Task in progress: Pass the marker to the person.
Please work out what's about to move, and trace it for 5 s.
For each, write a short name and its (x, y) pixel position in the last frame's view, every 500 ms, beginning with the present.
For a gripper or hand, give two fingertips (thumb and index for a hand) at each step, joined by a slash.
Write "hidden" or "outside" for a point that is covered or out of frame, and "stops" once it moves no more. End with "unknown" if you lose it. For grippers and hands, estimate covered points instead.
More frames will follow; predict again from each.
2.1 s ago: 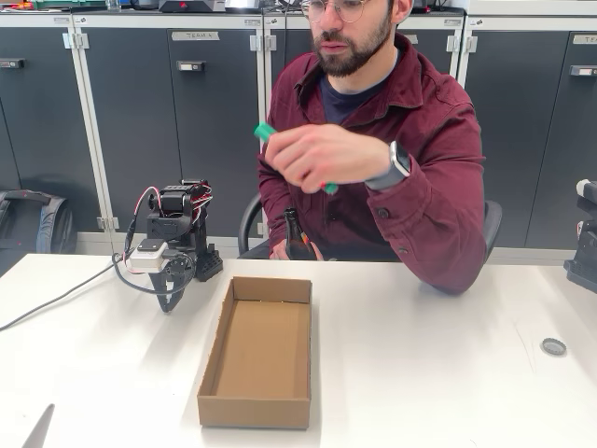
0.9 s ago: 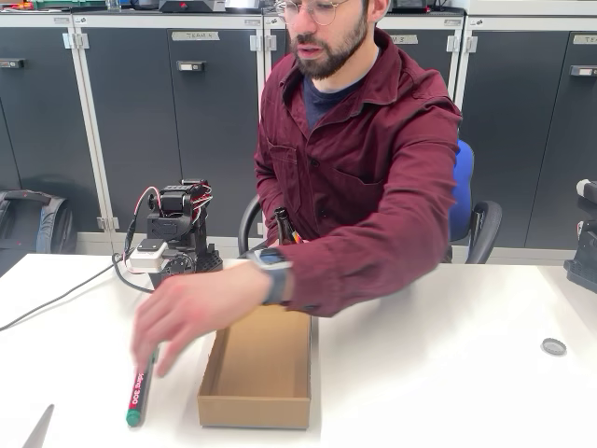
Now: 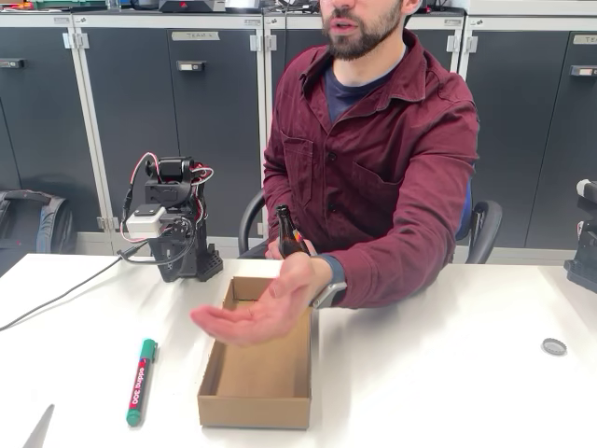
human hand, with watch on the right: (273, 293)/(191, 315) (259, 301)/(188, 346) (275, 283)/(230, 326) (279, 296)/(206, 331) (277, 294)/(204, 323) (276, 299)/(203, 325) (261, 299)/(192, 322) (257, 307)/(189, 325) (261, 310)/(190, 326) stops
gripper: (168, 285)/(168, 285) (162, 300)/(162, 300) (185, 322)/(190, 322) (193, 321)/(208, 321) (200, 323)/(222, 322) (214, 324)/(235, 322) (140, 334)/(163, 336) (165, 348)/(187, 351) (154, 353)/(175, 357) (141, 356)/(162, 361) (149, 331)/(180, 331)

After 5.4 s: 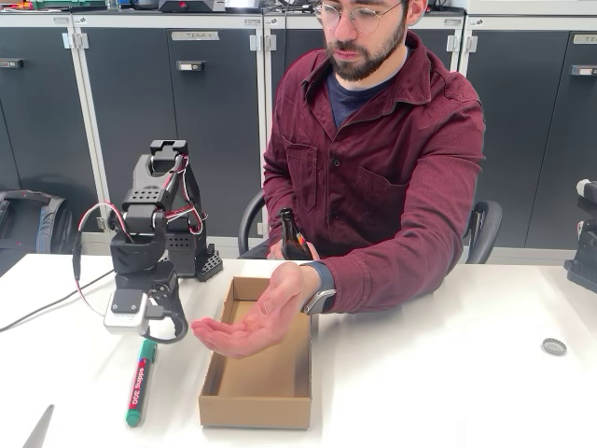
green marker: (142, 382) (142, 382) (142, 382) (140, 382) (134, 381) (127, 366) (149, 348) (171, 360) (177, 371) (176, 371) (169, 371)
human hand, with watch on the right: (263, 309)/(193, 324) (274, 310)/(200, 325) (278, 310)/(201, 325) (279, 308)/(202, 323) (280, 306)/(202, 322) (274, 307)/(199, 323) (270, 312)/(197, 329) (270, 314)/(197, 332) (266, 315)/(197, 331) (268, 312)/(212, 327) (277, 303)/(263, 308)
gripper: (157, 341)/(188, 340) (170, 350)/(199, 349) (140, 351)/(169, 352) (129, 374)/(158, 376) (140, 376)/(159, 378) (139, 369)/(148, 369) (167, 343)/(176, 342) (173, 337)/(198, 337) (169, 344)/(192, 344) (170, 360)/(193, 360) (171, 371)/(193, 371)

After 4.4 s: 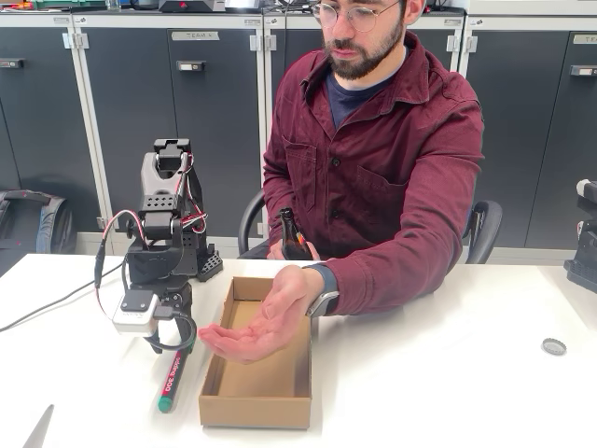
green marker: (177, 371) (172, 371) (160, 373) (171, 350) (207, 294) (240, 275) (247, 279) (250, 287) (287, 295) (318, 294) (328, 284)
human hand, with watch on the right: (266, 314)/(200, 331) (274, 303)/(259, 308) (286, 301)/(279, 306) (257, 301)/(214, 330) (246, 296)/(183, 316) (260, 279)/(184, 293) (268, 269)/(196, 283) (255, 279)/(202, 282) (285, 296)/(252, 288) (320, 294)/(292, 288) (329, 278)/(302, 279)
human hand on the left: (318, 259)/(285, 259) (318, 258)/(285, 259) (317, 256)/(285, 259) (318, 258)/(285, 259) (316, 252)/(284, 258) (315, 249)/(284, 258) (314, 248)/(284, 258) (315, 248)/(284, 258) (317, 252)/(285, 259) (319, 257)/(287, 259) (320, 259)/(287, 259)
gripper: (170, 358)/(193, 358) (172, 369)/(195, 369) (171, 372)/(180, 372) (181, 357)/(190, 356) (214, 295)/(223, 294) (249, 283)/(258, 280) (255, 283)/(264, 281) (251, 289)/(264, 285) (249, 291)/(275, 284) stops

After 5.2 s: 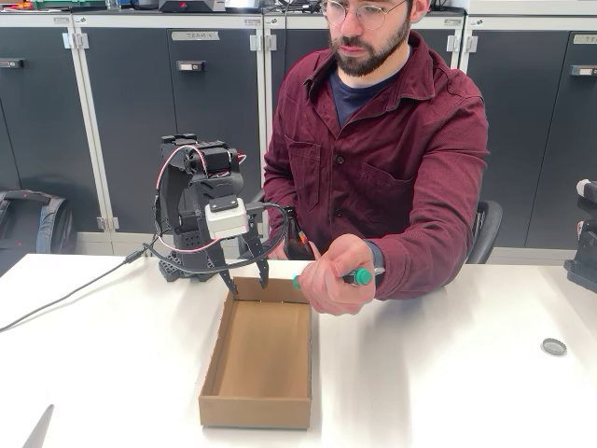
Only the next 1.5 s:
human hand, with watch on the right: (332, 272)/(305, 275) (334, 270)/(307, 274) (338, 268)/(310, 270) (341, 266)/(314, 267)

